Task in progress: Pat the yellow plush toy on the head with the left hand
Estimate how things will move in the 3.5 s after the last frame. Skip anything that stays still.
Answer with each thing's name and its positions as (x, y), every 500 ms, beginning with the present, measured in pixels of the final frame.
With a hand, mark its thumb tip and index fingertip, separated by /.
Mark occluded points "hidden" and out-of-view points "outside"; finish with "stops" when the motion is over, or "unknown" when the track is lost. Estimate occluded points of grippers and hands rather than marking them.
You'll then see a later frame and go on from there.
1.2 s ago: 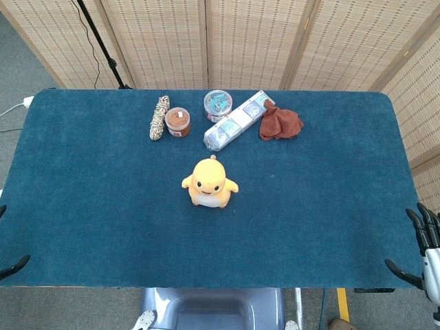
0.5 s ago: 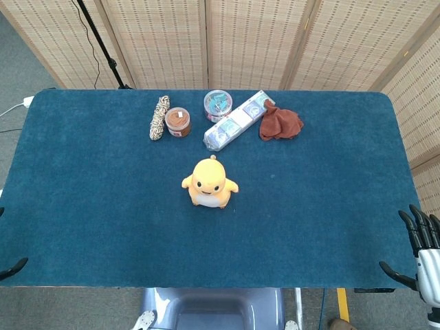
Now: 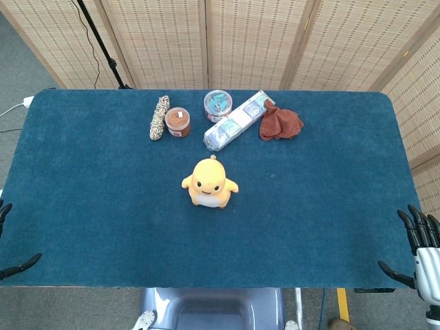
left robot hand: (41, 254)/(11, 204) (85, 227)/(64, 169) (195, 197)/(192, 140) (234, 188)/(230, 142) (239, 188)/(235, 144) (240, 190)/(237, 150) (242, 189)/(239, 146) (239, 182)/(237, 131)
right robot hand: (379, 262)/(398, 211) (379, 259)/(400, 208) (384, 257)/(405, 206) (391, 254)/(415, 203) (389, 253)/(412, 202) (390, 254)/(413, 203) (387, 255)/(410, 204) (386, 255)/(409, 204)

